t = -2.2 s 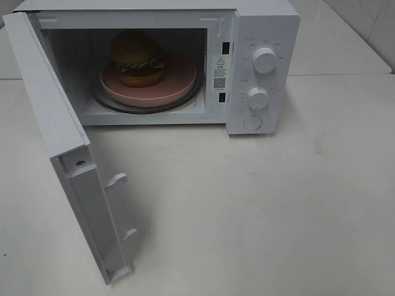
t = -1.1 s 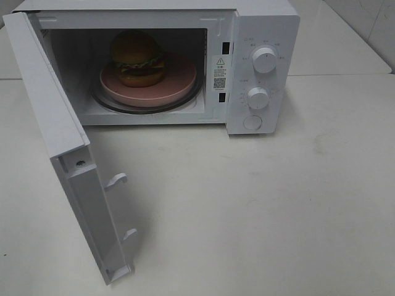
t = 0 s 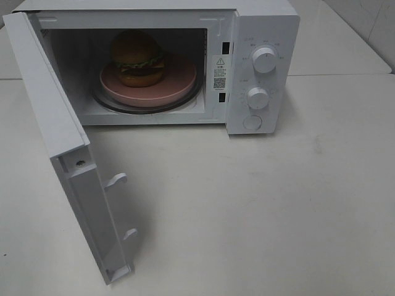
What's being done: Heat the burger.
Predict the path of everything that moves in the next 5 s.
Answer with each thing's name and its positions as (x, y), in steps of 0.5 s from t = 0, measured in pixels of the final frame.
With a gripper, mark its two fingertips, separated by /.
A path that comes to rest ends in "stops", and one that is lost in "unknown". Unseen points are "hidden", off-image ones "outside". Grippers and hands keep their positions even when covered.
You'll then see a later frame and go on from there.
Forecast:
white microwave door: (65, 139) (65, 139) (65, 139) (65, 139) (65, 139) (66, 139) (88, 125) (120, 97) (129, 82) (130, 78) (130, 75)
left gripper: outside outside outside outside outside (15, 114)/(17, 119) (54, 109)/(57, 114) (84, 89)/(88, 94) (111, 72)/(115, 76) (137, 62)/(141, 65) (157, 69)/(161, 72)

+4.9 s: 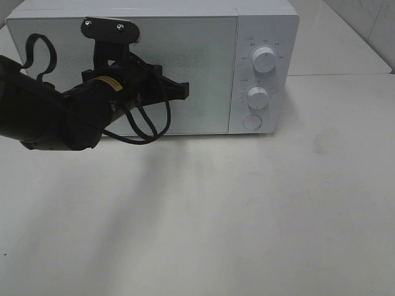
left gripper: (157, 69)/(161, 72) (158, 70)/(162, 73) (197, 121)/(200, 125) (159, 184)/(156, 191) outside outside outside outside outside outside outside

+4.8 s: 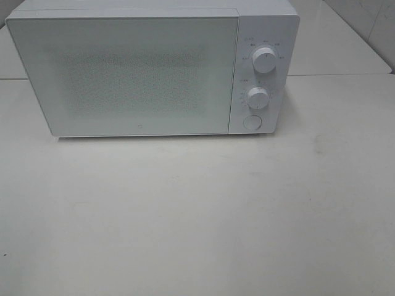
right gripper: outside outside outside outside outside outside (365, 89)/(392, 83) (345, 70)/(375, 68) (310, 87)/(351, 88) (275, 100)/(323, 103) (247, 98)/(295, 100)

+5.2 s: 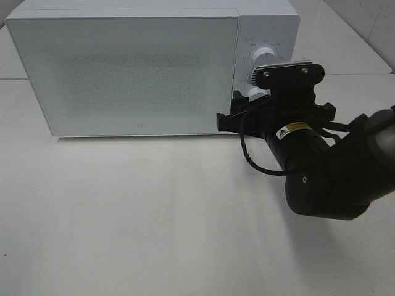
right gripper: (236, 96)/(285, 97) (238, 91)/(282, 94) (241, 97)/(275, 98) (244, 96)/(272, 100) (246, 94)/(269, 102) (250, 92)/(265, 105) (255, 89)/(260, 107) (259, 88)/(255, 108) (260, 88)/(254, 108) (255, 91)/(259, 115) (250, 94)/(265, 124)

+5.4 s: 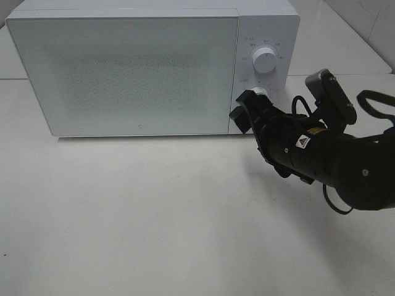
right gripper: (245, 97)/(270, 132) (256, 144)/(293, 155) (275, 187)/(317, 177) outside outside outside outside outside outside outside outside

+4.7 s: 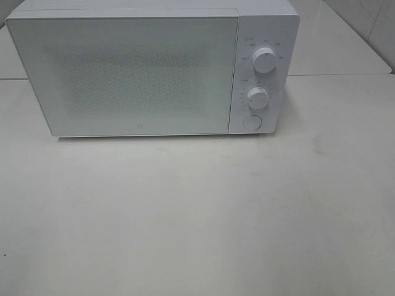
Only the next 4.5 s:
right gripper: outside outside (362, 70)/(367, 65) (346, 86)/(352, 82) (329, 101)/(337, 99) (313, 117)/(322, 115) (290, 129)/(301, 130) (266, 141)/(279, 144) (274, 142)/(279, 151) (281, 147)/(284, 156)

